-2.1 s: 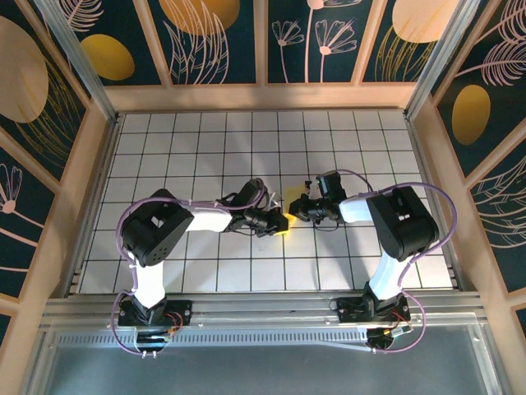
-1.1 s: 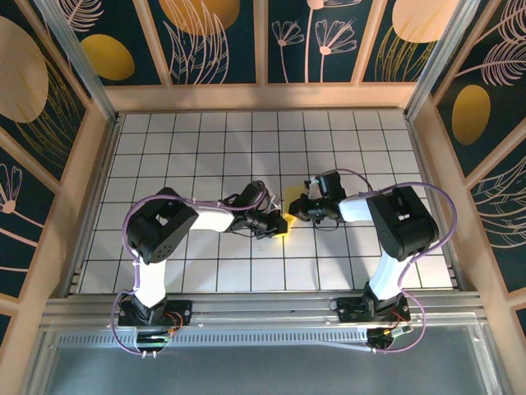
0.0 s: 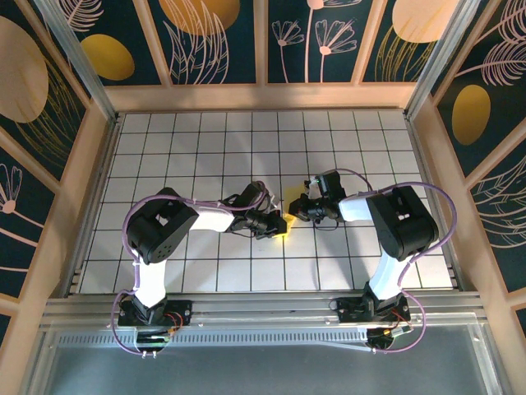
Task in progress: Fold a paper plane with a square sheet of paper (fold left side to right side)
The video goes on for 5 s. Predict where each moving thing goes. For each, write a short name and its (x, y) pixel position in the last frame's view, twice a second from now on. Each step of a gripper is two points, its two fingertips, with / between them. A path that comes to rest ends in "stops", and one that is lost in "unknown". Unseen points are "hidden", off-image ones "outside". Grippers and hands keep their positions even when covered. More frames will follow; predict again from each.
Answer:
robot's left gripper: (287, 232)/(287, 232) (286, 233)/(286, 233) (286, 234)/(286, 234) (286, 234)/(286, 234) (286, 233)/(286, 233) (290, 230)/(290, 230) (290, 231)/(290, 231) (287, 232)/(287, 232) (287, 228)/(287, 228) (272, 211)/(272, 211) (283, 201)/(283, 201)
robot's right gripper: (288, 213)/(288, 213) (288, 213)/(288, 213) (291, 211)/(291, 211) (286, 221)/(286, 221) (285, 222)/(285, 222) stops

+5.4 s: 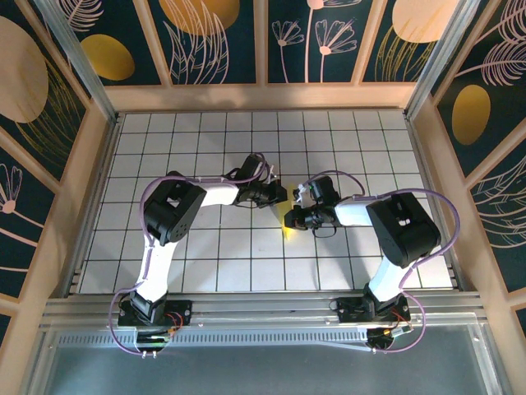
robot's right gripper: (284, 225)/(284, 225) (283, 223)/(283, 223) (281, 234)/(281, 234) (280, 237)/(281, 237) (280, 238)/(280, 238) (279, 238)/(279, 238) (281, 234)/(281, 234) (281, 234)/(281, 234) (278, 234)/(278, 234) (278, 235)/(278, 235) (275, 237)/(275, 237)

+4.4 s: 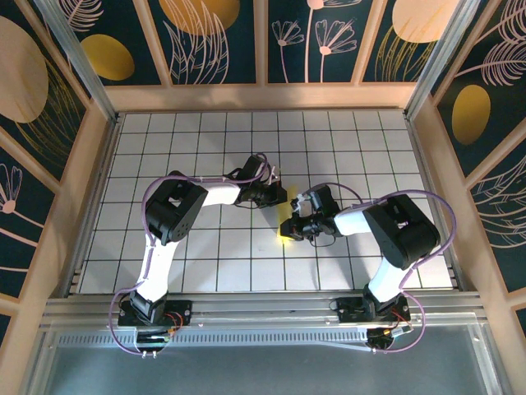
robot's right gripper: (278, 235)/(278, 235) (275, 237)/(275, 237) (272, 246)/(272, 246) (280, 231)/(280, 231) (278, 224)/(278, 224) (277, 223)/(277, 223) (273, 229)/(273, 229) (271, 230)/(271, 230) (271, 236)/(271, 236) (269, 239)/(269, 239) (270, 244)/(270, 244)

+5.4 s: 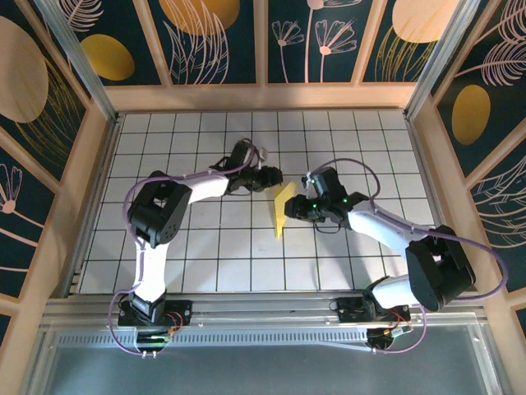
yellow paper plane: (284, 207) (283, 207) (283, 207) (283, 205) (273, 193) (244, 216) (265, 214) (268, 213) stops
robot's left gripper: (275, 183)/(282, 180) (225, 182)/(235, 176) (216, 190)/(227, 183) (215, 190)/(226, 183) (204, 180)/(217, 172) (193, 183)/(207, 173) (194, 188)/(209, 178) (196, 191)/(211, 181) (196, 192)/(211, 181) (193, 188)/(209, 178) (191, 189)/(208, 178)
robot's right gripper: (286, 211)/(294, 213) (274, 196)/(290, 196) (276, 203)/(290, 201) (286, 201)/(286, 201) (279, 184)/(279, 184) (252, 207)/(252, 207) (271, 209)/(271, 209) (276, 205)/(277, 205) (278, 206)/(284, 207) (272, 214)/(282, 212) (272, 220)/(281, 217)

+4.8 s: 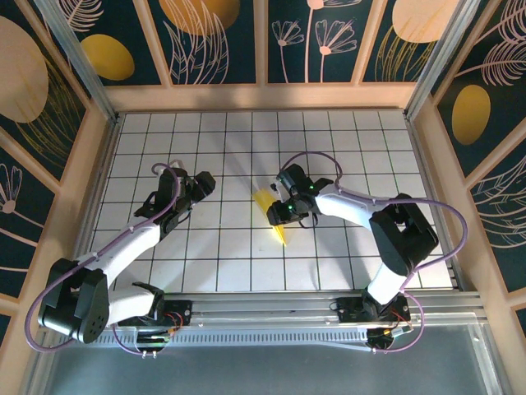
yellow paper plane: (270, 212) (270, 212) (270, 213) (267, 213) (273, 191) (273, 180) (274, 171) stops
robot's left gripper: (192, 189)/(208, 178) (191, 189)/(207, 178) (191, 190)/(207, 179) (188, 189)/(205, 178) (184, 187)/(202, 176) (177, 184)/(197, 173) (178, 185)/(199, 176) (179, 186)/(199, 177) (176, 187)/(197, 178) (171, 188)/(194, 178) (170, 184)/(194, 174)
robot's right gripper: (272, 220)/(282, 218) (273, 221)/(280, 219) (272, 224)/(276, 223) (272, 225)/(274, 224) (274, 206)/(274, 206) (273, 174)/(273, 174) (274, 176)/(275, 176) (274, 180)/(279, 180) (272, 182)/(283, 182) (272, 184)/(287, 183) (275, 184)/(290, 184)

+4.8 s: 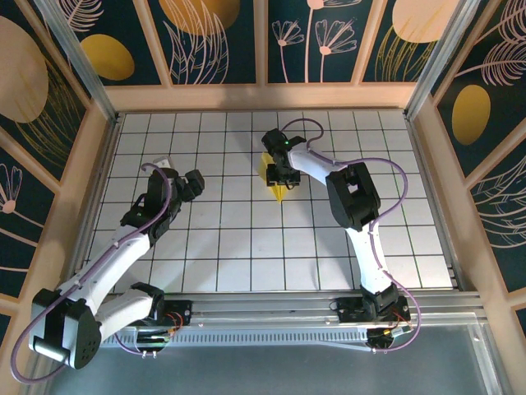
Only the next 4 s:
robot's left gripper: (170, 185)/(194, 175) (170, 180)/(194, 171) (170, 177)/(196, 167) (157, 173)/(179, 159) (133, 183)/(156, 165) (121, 188)/(145, 168) (119, 191)/(145, 173) (122, 200)/(150, 187) (125, 187)/(155, 178)
robot's right gripper: (275, 184)/(289, 184) (275, 182)/(290, 182) (275, 179)/(290, 179) (280, 170)/(299, 171) (335, 168)/(363, 176) (355, 181)/(383, 189) (352, 177)/(380, 181) stops

